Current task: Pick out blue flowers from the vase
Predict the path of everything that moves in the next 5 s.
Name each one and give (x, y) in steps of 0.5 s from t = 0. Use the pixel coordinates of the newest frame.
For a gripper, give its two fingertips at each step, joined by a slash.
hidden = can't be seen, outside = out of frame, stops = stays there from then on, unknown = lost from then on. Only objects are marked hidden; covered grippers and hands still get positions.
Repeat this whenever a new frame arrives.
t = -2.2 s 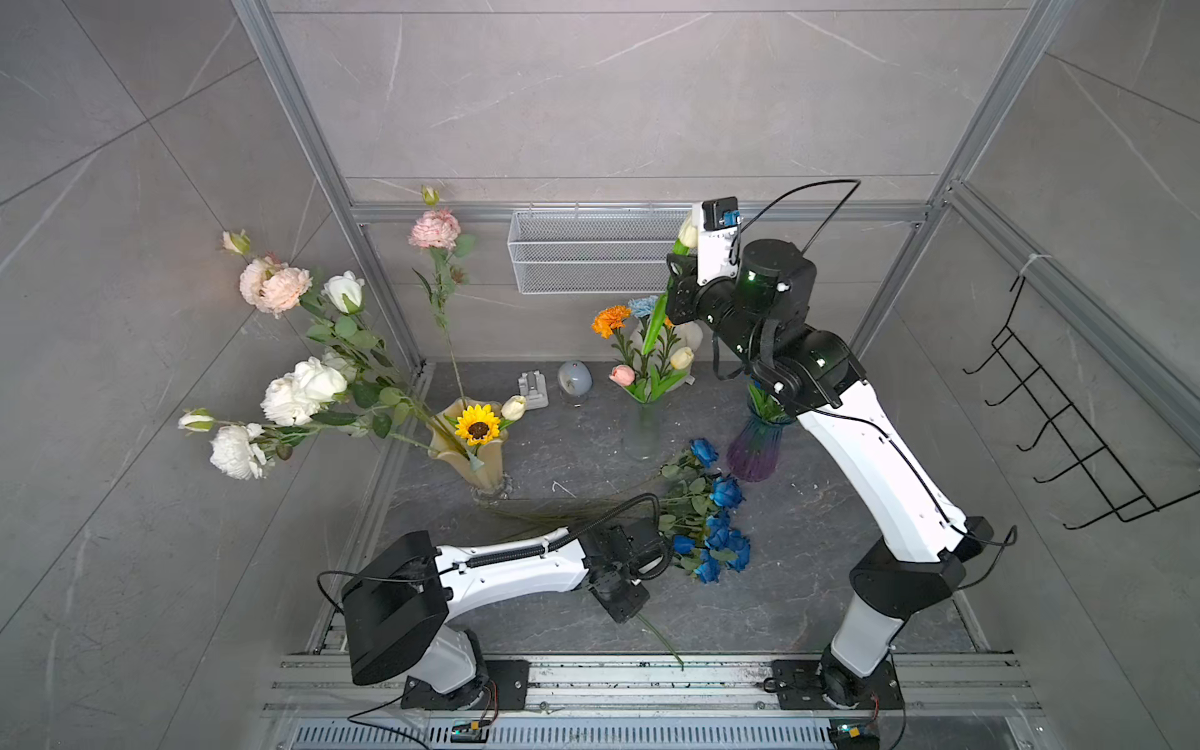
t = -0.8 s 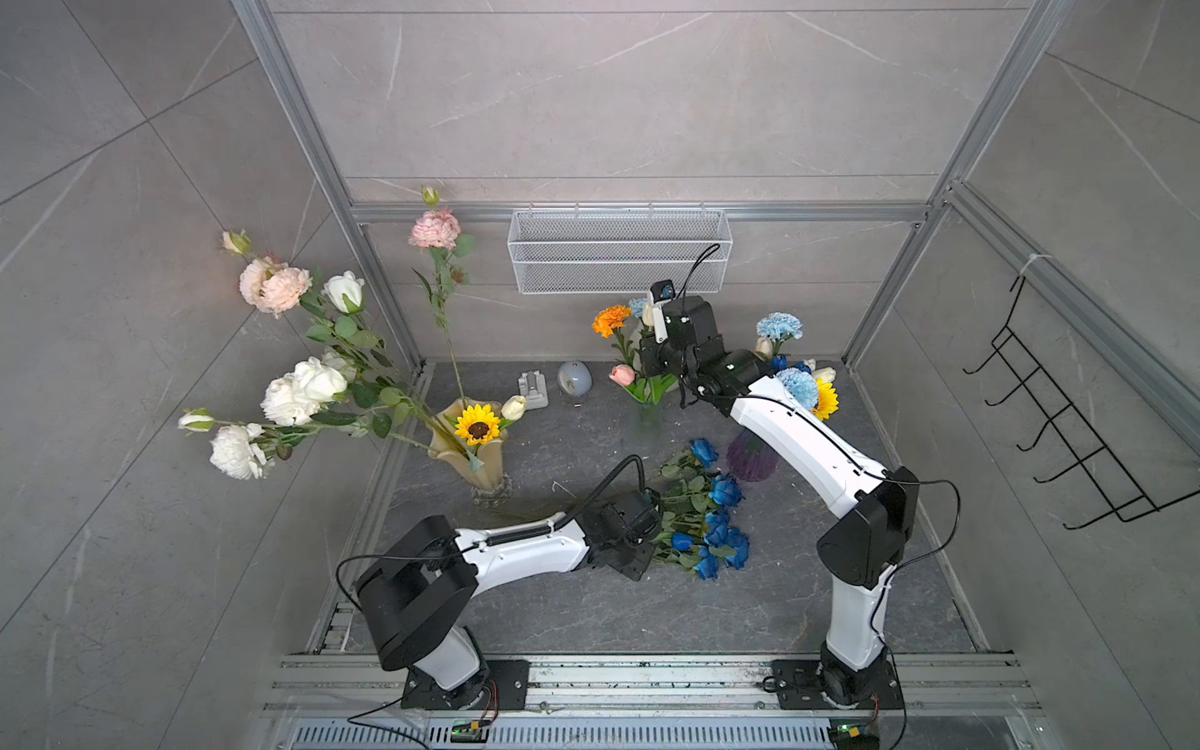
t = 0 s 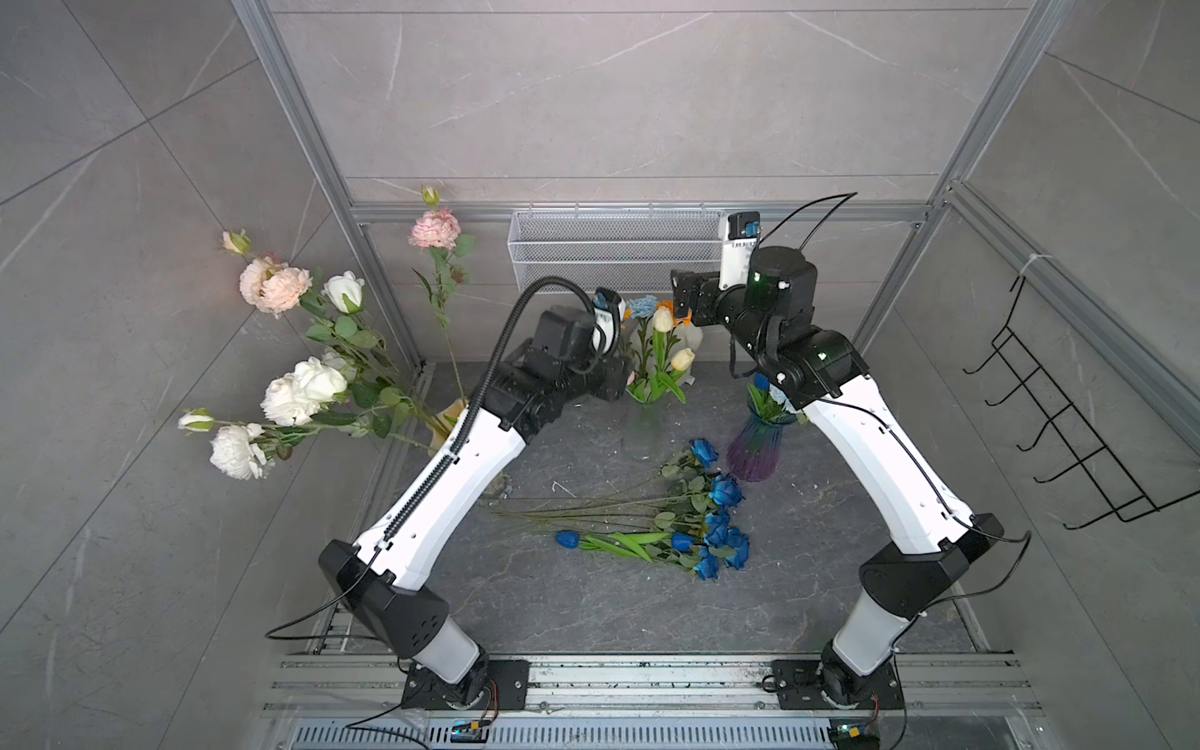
robot's left gripper: (607, 356)/(635, 366) (611, 285)/(642, 297) (622, 283)/(652, 299) (635, 298)/(652, 309) (647, 294)/(649, 295) (642, 308)/(642, 308) (642, 305)/(642, 305) (635, 310)/(635, 310) stops
robot's right gripper: (672, 274)/(726, 269) (647, 296)/(694, 291) (656, 304)/(697, 300) (663, 319)/(703, 317) (662, 318)/(702, 316) (666, 266)/(711, 258) (631, 289)/(660, 265) (630, 302)/(656, 276) (634, 313)/(659, 287) (634, 312)/(655, 291) (624, 329)/(633, 319)

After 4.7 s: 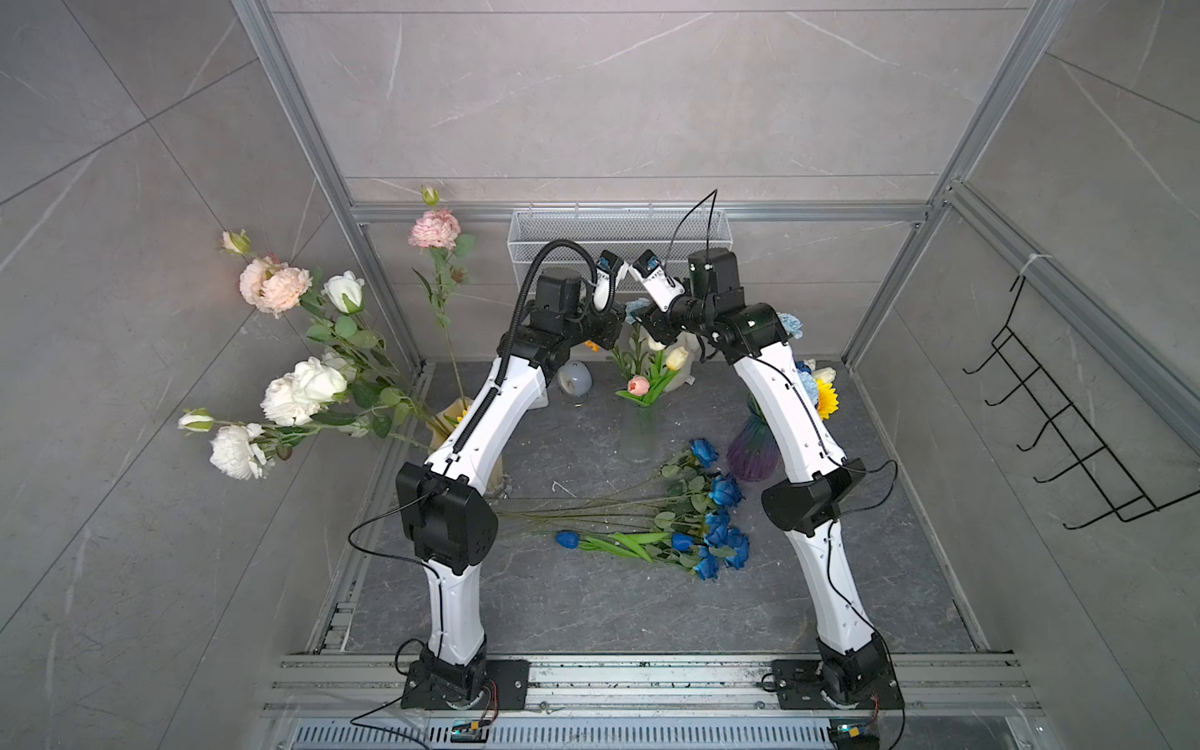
light blue carnation: (637, 347) (635, 346) (632, 345) (632, 321) (637, 304) (637, 289) (636, 275) (636, 266) hidden hidden hidden
robot's left gripper: (627, 308)/(627, 309) (631, 303)/(631, 304) (630, 309)/(630, 309) (618, 307)/(635, 318) (615, 291)/(645, 309) (622, 264)/(648, 281) (639, 247)/(640, 248) (636, 232)/(637, 233) (679, 414)/(680, 416) (652, 541)/(652, 542) (650, 526)/(650, 527)
robot's right gripper: (632, 315)/(650, 296) (626, 326)/(630, 321) (626, 315)/(626, 315) (638, 274)/(639, 273) (645, 255)/(647, 254) (640, 252)/(641, 251) (645, 238)/(646, 237) (683, 231)/(747, 199) (837, 321)/(913, 324) (848, 412)/(912, 432) (832, 449)/(882, 475)

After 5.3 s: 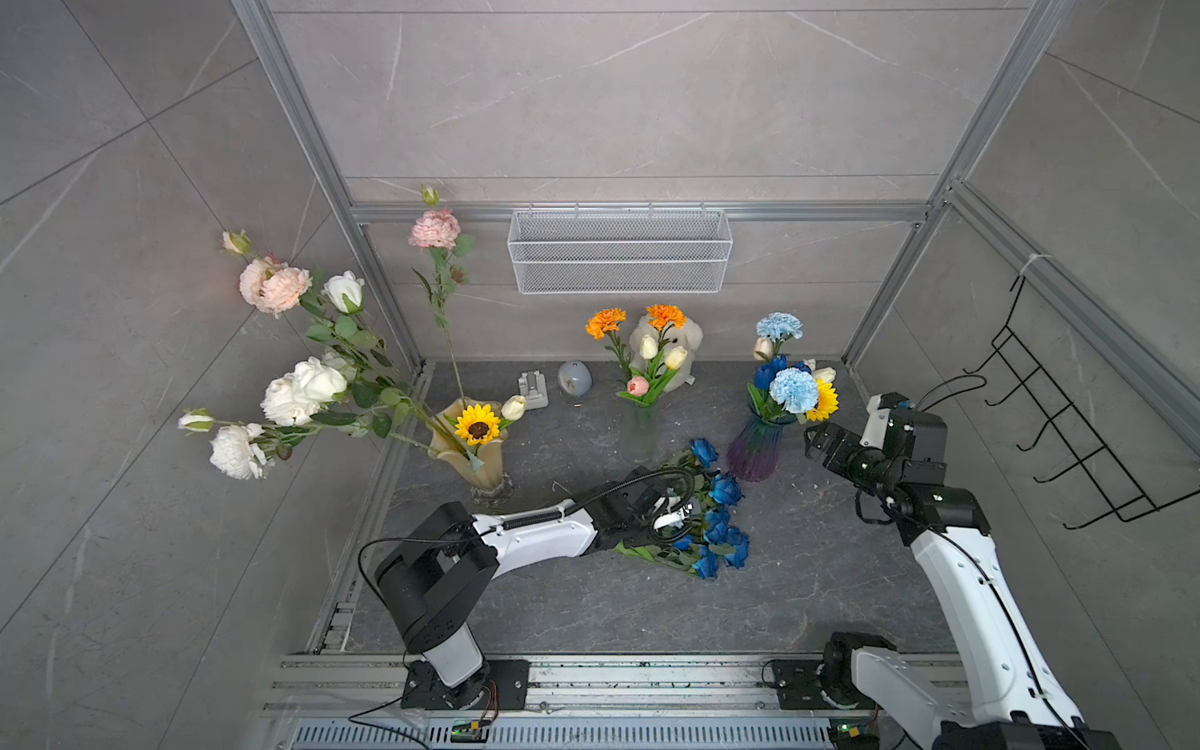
light blue carnation: (782, 405) (778, 399) (784, 403) (791, 407) (796, 411) (796, 410) (798, 409) (790, 386) (780, 357) (769, 328) (702, 402)
robot's left gripper: (654, 512)/(654, 514) (664, 470)/(672, 499) (728, 381)/(749, 409) (763, 383)/(779, 406) (756, 418)/(767, 435) (770, 396)/(783, 415) (787, 409)/(794, 421) (799, 406)/(799, 407) (799, 389)/(800, 390) (786, 325)/(787, 326) (655, 392)/(655, 393)
robot's right gripper: (807, 432)/(851, 454) (790, 407)/(828, 425) (781, 409)/(816, 426) (786, 407)/(796, 412) stops

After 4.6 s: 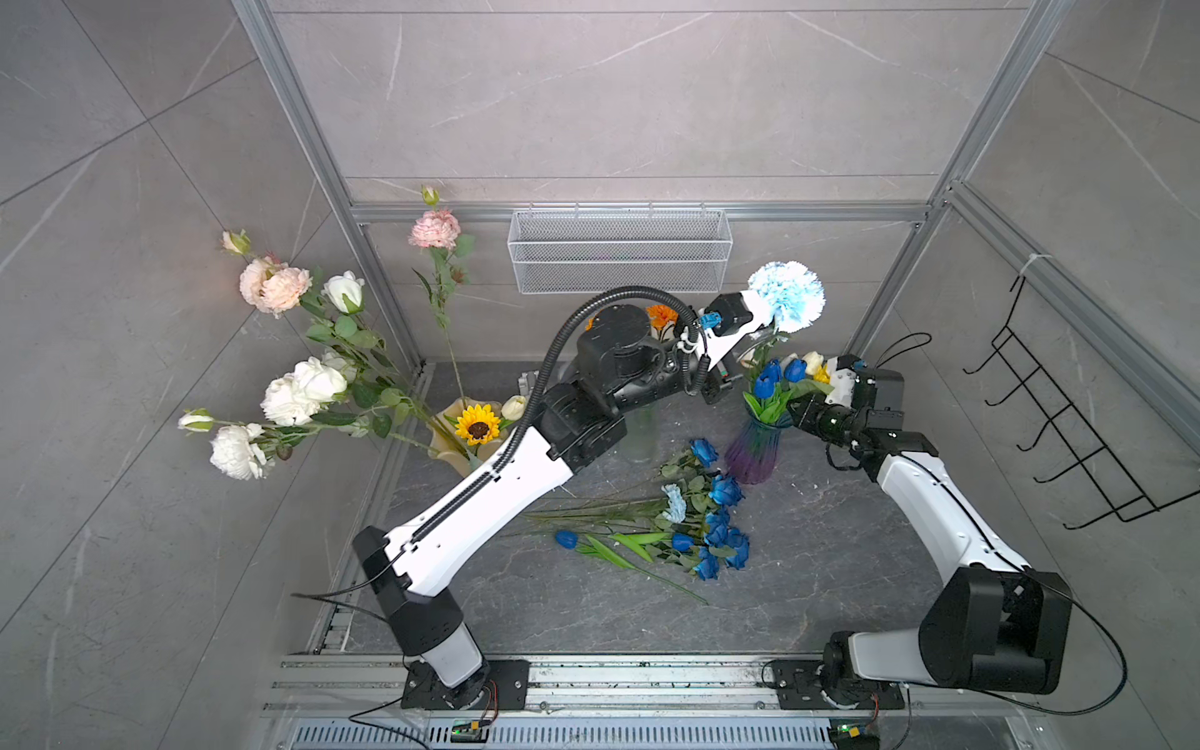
light blue carnation: (767, 322) (686, 422) (638, 482) stops
light blue carnation: (763, 362) (763, 362) (763, 362) (761, 362) (760, 362) (759, 362) (762, 363) (769, 366) (745, 339) (699, 291) (637, 394)
pair of blue tulips: (763, 399) (763, 399) (763, 399) (763, 399) (763, 399) (765, 399) (770, 398) (774, 396) (759, 377) (731, 347) (636, 439)
robot's left gripper: (774, 329)/(775, 329) (643, 415)/(644, 416) (637, 493)/(638, 494) (649, 474)/(655, 498) (716, 390)/(732, 415) (754, 382)/(772, 405) (776, 377)/(780, 382) (781, 380)/(784, 384) (790, 350)/(793, 354) (742, 320)/(745, 325) (655, 418)/(657, 424)

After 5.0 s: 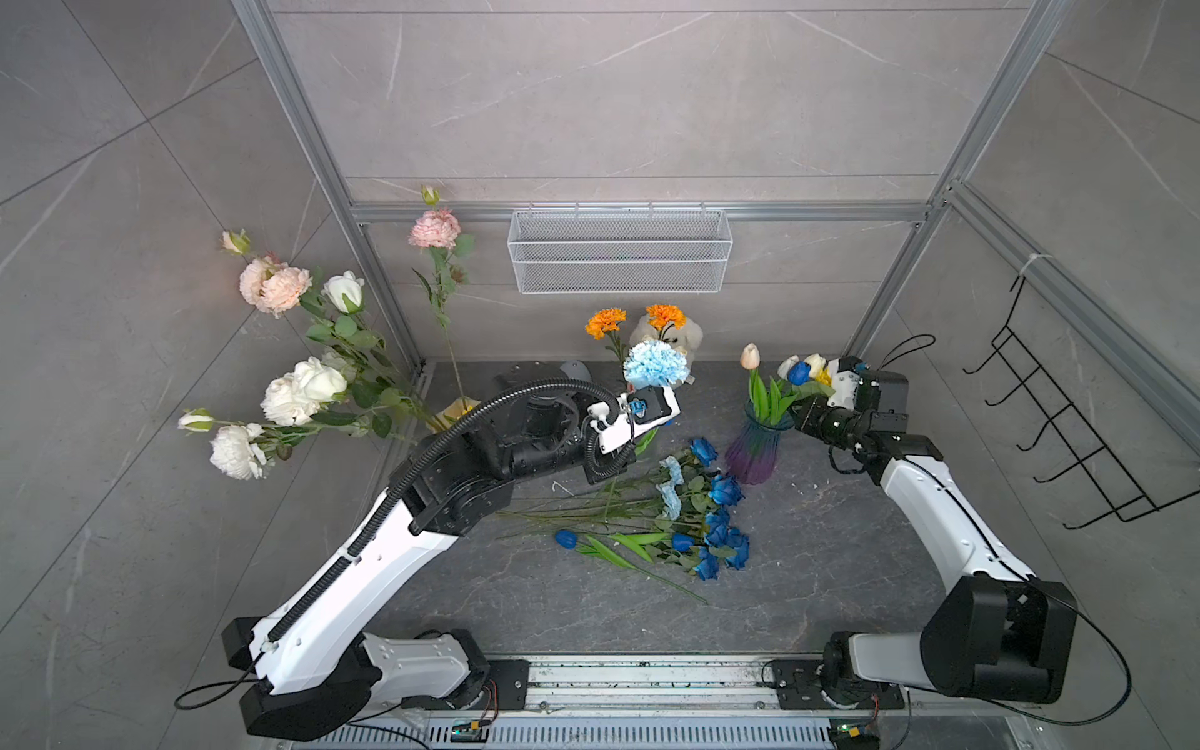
light blue carnation: (637, 394) (643, 427) (648, 461) (652, 487) hidden hidden (654, 487) stops
pair of blue tulips: (636, 439) hidden hidden hidden (624, 504) stops
robot's left gripper: (655, 418)/(657, 424) (643, 448)/(645, 453) (642, 473)/(642, 477) (648, 499)/(648, 503) (660, 484)/(656, 514) (674, 455)/(673, 493) (699, 413)/(711, 453) (751, 378)/(769, 414) (780, 387)/(786, 401) (783, 393)/(794, 415) (790, 408)/(794, 415)

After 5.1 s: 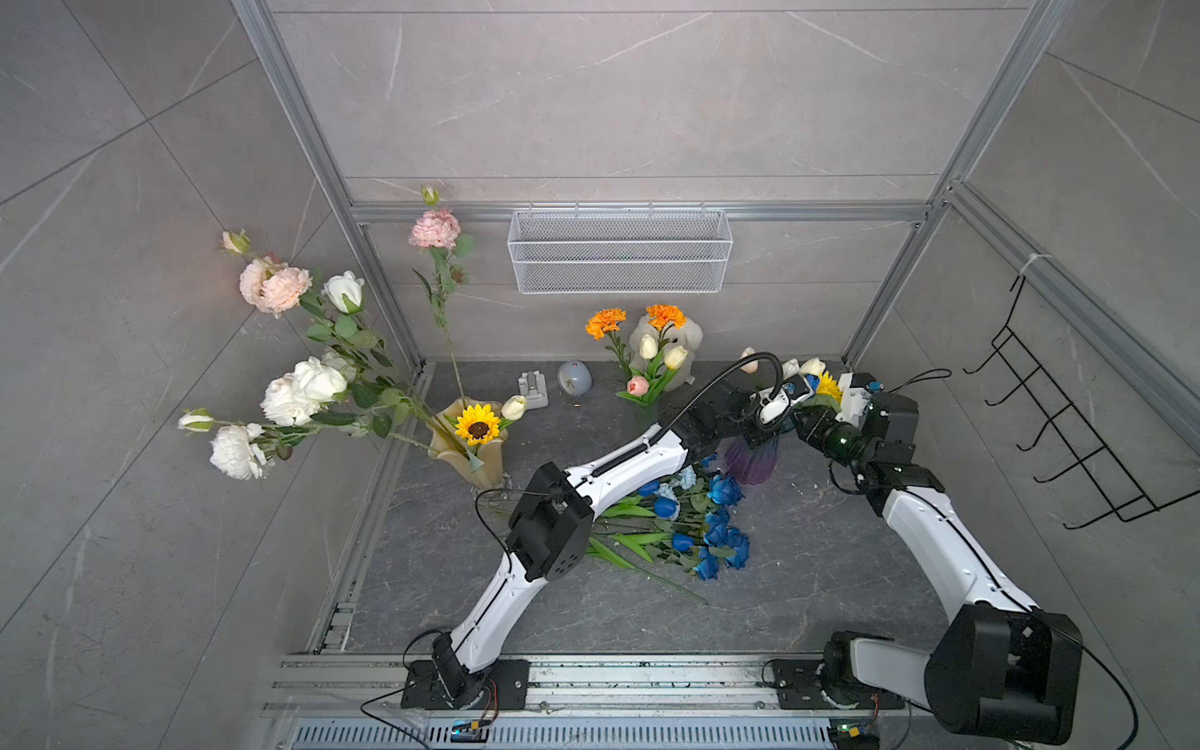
blue tulip: (786, 407) (786, 405) (784, 388) (739, 366) (659, 425) (625, 479) hidden (624, 497) stops
robot's left gripper: (791, 410)/(792, 412) (788, 407)/(788, 407) (797, 374)/(797, 374) (757, 356)/(757, 356) (663, 413)/(663, 414) (621, 462)/(621, 463) (623, 492)/(623, 492) (631, 486)/(631, 498) (629, 463)/(632, 496) (596, 433)/(625, 481) (547, 467)/(593, 498)
robot's right gripper: (790, 411)/(795, 415) (790, 412)/(796, 415) (791, 412)/(796, 415) (790, 411)/(798, 415) (784, 396)/(810, 412) (796, 392)/(832, 410) (815, 405)/(856, 423) (817, 427)/(861, 445) (822, 433)/(868, 450) (824, 436)/(873, 452) (815, 478)/(865, 492)

